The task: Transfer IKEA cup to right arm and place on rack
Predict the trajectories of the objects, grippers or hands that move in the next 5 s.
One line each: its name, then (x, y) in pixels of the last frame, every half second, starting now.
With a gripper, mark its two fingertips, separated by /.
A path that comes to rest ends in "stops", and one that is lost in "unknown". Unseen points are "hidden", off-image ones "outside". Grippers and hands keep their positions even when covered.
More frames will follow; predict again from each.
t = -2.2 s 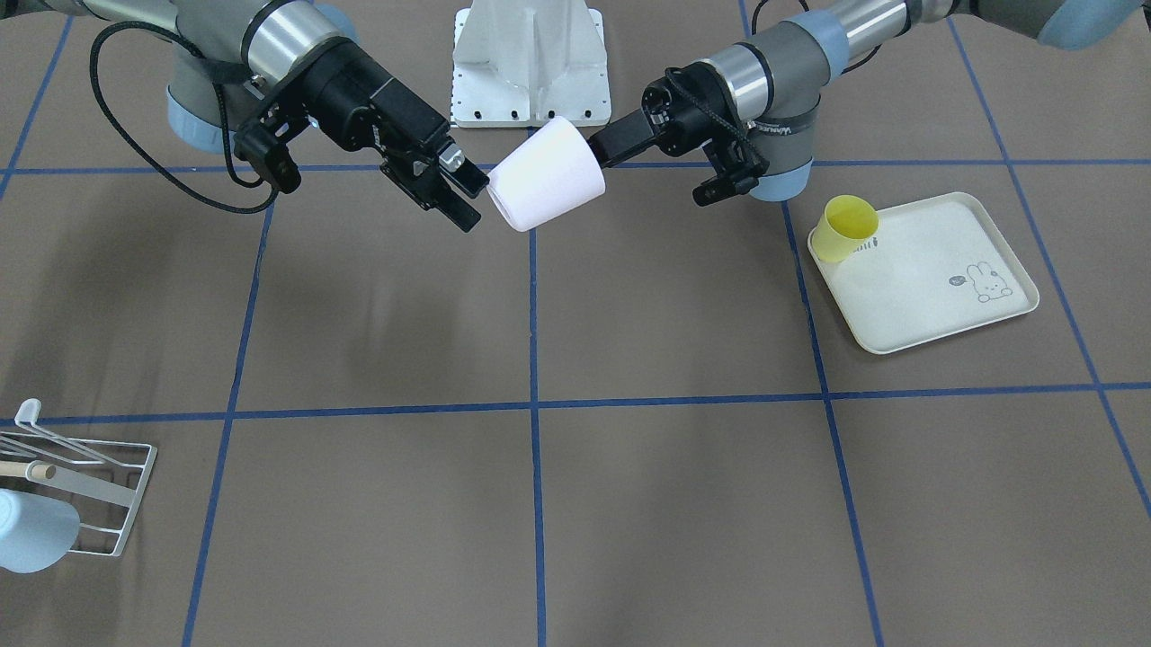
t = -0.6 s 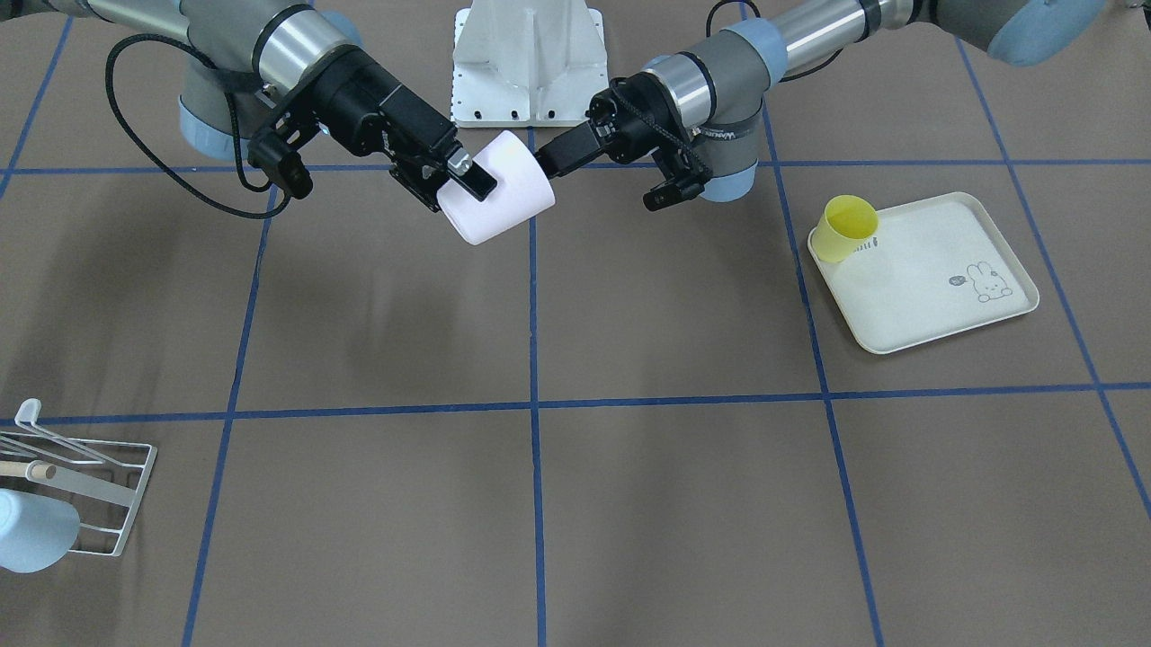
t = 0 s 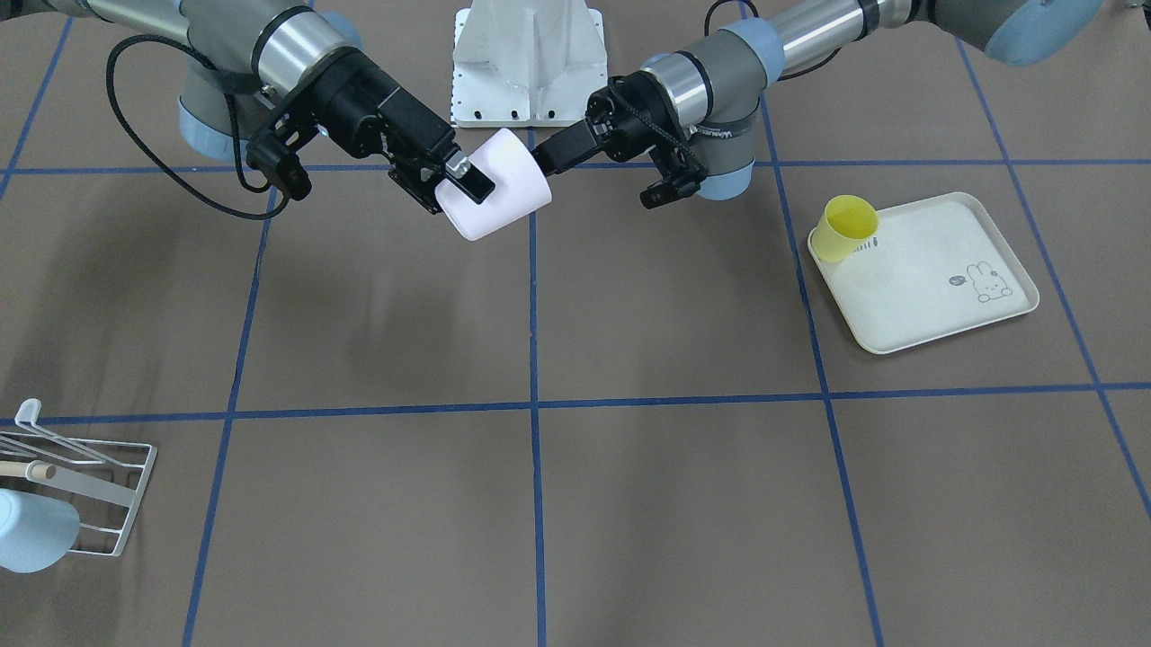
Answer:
pale pink cup: (493, 183) (492, 181) (483, 185) (453, 208) (423, 230) (335, 300) (243, 374) (164, 398) (93, 390) (21, 382) hidden
robot's left gripper: (485, 192)/(485, 191) (481, 188)/(482, 187) (479, 190)/(483, 186) (491, 196)/(504, 177) (502, 204)/(516, 181) (551, 257)/(548, 224) (652, 318)/(625, 294) (797, 318)/(744, 314) (897, 282)/(836, 285) (963, 259)/(900, 264) (972, 256)/(908, 260)
robot's right gripper: (491, 197)/(483, 228) (491, 198)/(483, 229) (493, 210)/(489, 231) (482, 214)/(479, 236) (412, 250)/(414, 274) (311, 327)/(303, 350) (227, 392)/(199, 407) (136, 434)/(90, 437) (32, 428)/outside outside outside

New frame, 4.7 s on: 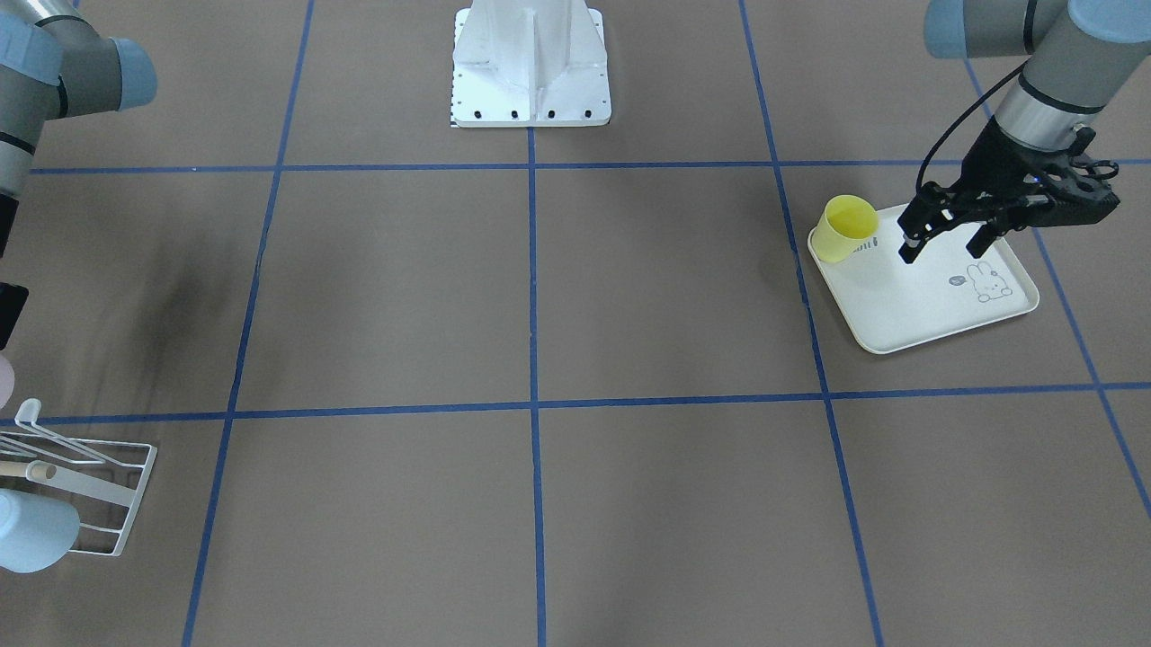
pale pink cup: (0, 379) hidden hidden hidden hidden hidden hidden (0, 399) stops

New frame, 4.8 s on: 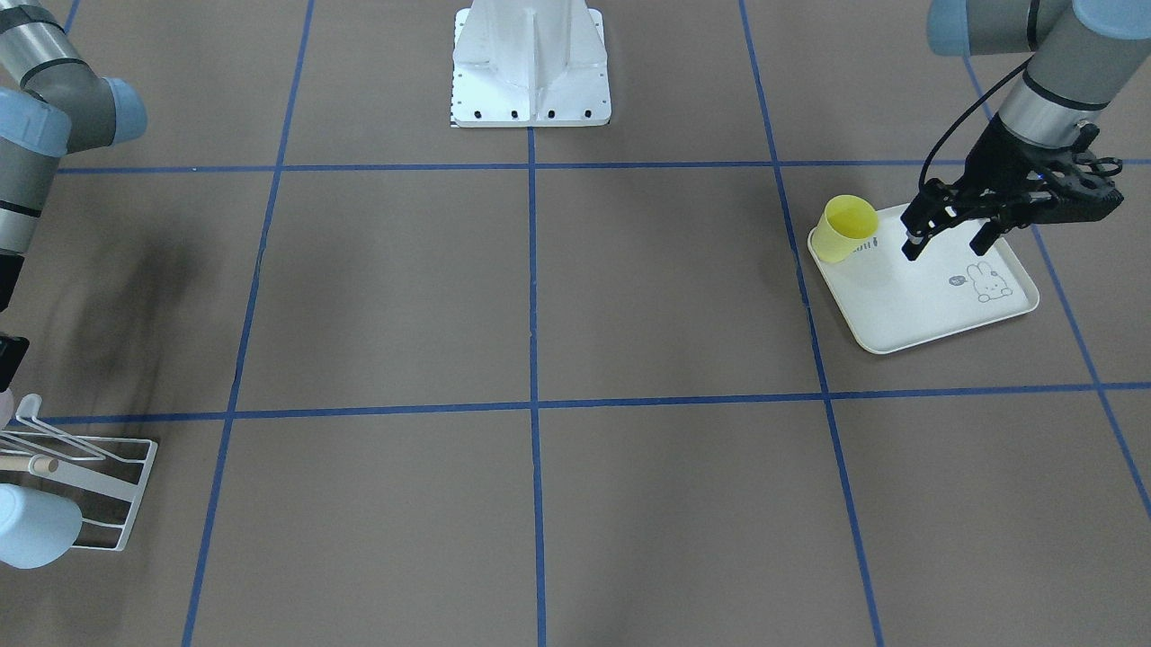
robot's left gripper: (971, 254)/(906, 258) (970, 254)/(906, 258) (970, 254)/(906, 258) (972, 249)/(908, 254) (978, 238)/(917, 243) (956, 229)/(899, 234) (920, 217)/(865, 225) (909, 210)/(854, 217) (899, 209)/(850, 215) (890, 217)/(844, 222) (872, 224)/(852, 226)
robot's right gripper: outside outside outside outside (88, 312)/(33, 331) (294, 258)/(265, 293) (368, 242)/(342, 276) (381, 245)/(355, 276) stops

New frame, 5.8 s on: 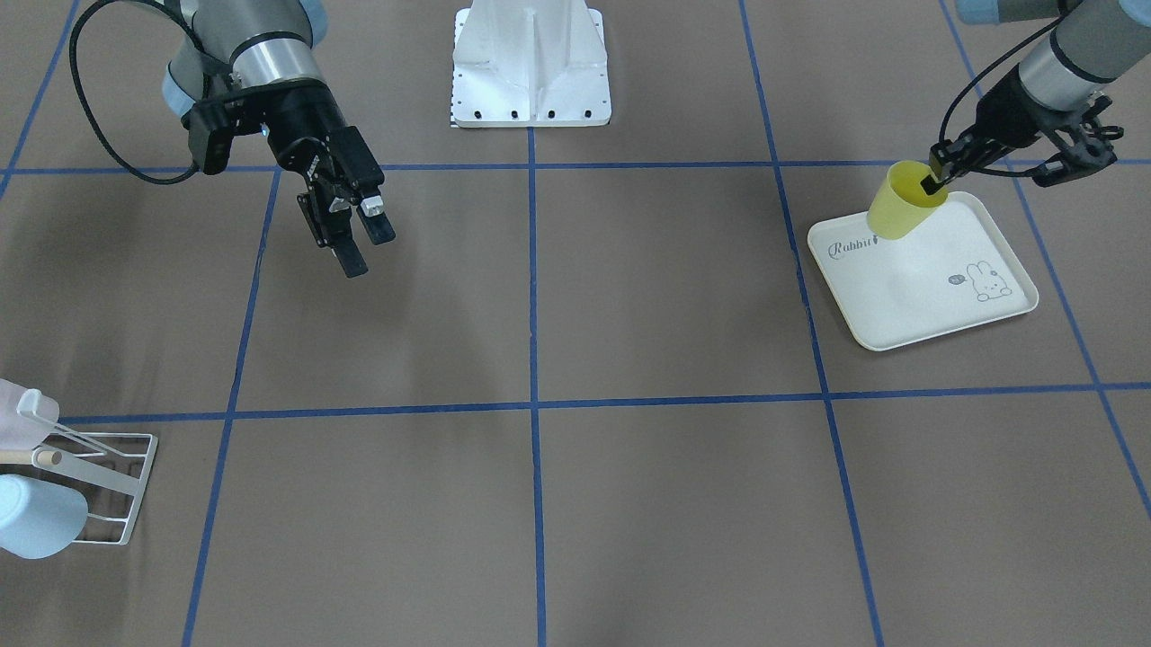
yellow cup: (906, 199) (876, 261) (792, 268) (707, 274) (645, 230) (589, 175) (563, 154) (547, 144) (531, 134) (525, 130) (521, 126)
robot's left gripper: (925, 191)/(923, 191) (893, 253)/(891, 253) (776, 300)/(775, 301) (694, 278)/(694, 278) (645, 217)/(646, 217) (571, 170)/(571, 169) (559, 161)/(559, 160) (547, 153)/(548, 153) (531, 146)/(531, 145) (520, 137)/(521, 136) (517, 134)/(517, 133)
robot's right gripper: (386, 245)/(361, 276) (406, 235)/(381, 265) (414, 230)/(389, 260) (420, 214)/(402, 248) (452, 168)/(443, 213) (509, 119)/(501, 169) (520, 107)/(514, 158) (520, 112)/(513, 162) stops

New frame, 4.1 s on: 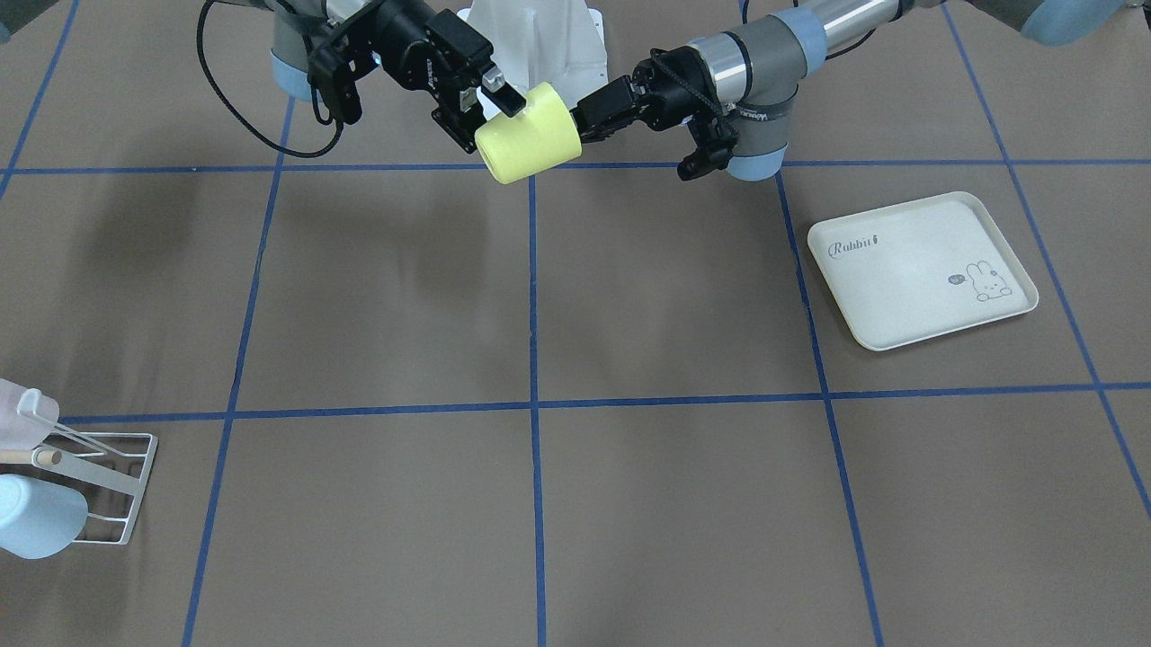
yellow cup: (529, 133) (524, 129) (520, 126) (513, 125) (485, 158) (456, 190) (385, 255) (300, 329) (212, 376) (118, 389) (48, 396)
robot's left gripper: (529, 145)/(529, 144) (520, 136)/(520, 135) (517, 133)/(517, 133) (515, 131)/(515, 130) (516, 135)/(522, 112) (532, 147)/(540, 109) (583, 189)/(581, 144) (679, 260)/(666, 223) (784, 324)/(760, 302) (871, 344)/(839, 334) (994, 330)/(951, 326)
robot's right gripper: (521, 114)/(514, 163) (520, 116)/(513, 165) (519, 117)/(513, 165) (520, 131)/(517, 166) (507, 143)/(505, 176) (468, 182)/(463, 216) (413, 283)/(391, 308) (323, 352)/(285, 364) (228, 399)/(175, 396) (132, 421)/(68, 405) (50, 422)/outside

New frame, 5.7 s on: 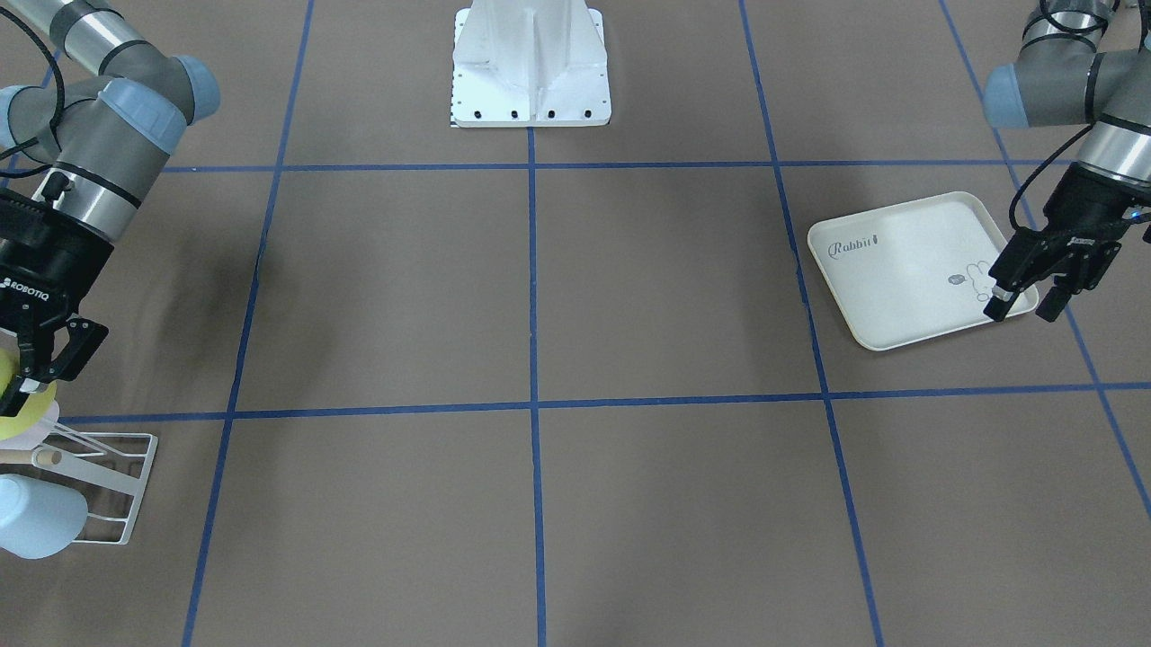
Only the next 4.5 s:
yellow cup: (0, 392) (4, 391) (7, 389) (11, 388) (18, 390) (24, 392) (31, 394) (43, 399) (54, 404) (63, 408)
robot's right gripper: (3, 417)/outside (19, 418)/outside (24, 415)/outside (23, 414)/outside (32, 416)/outside (38, 418)/outside (45, 420)/outside (55, 421)/outside (73, 416)/outside (56, 398)/outside

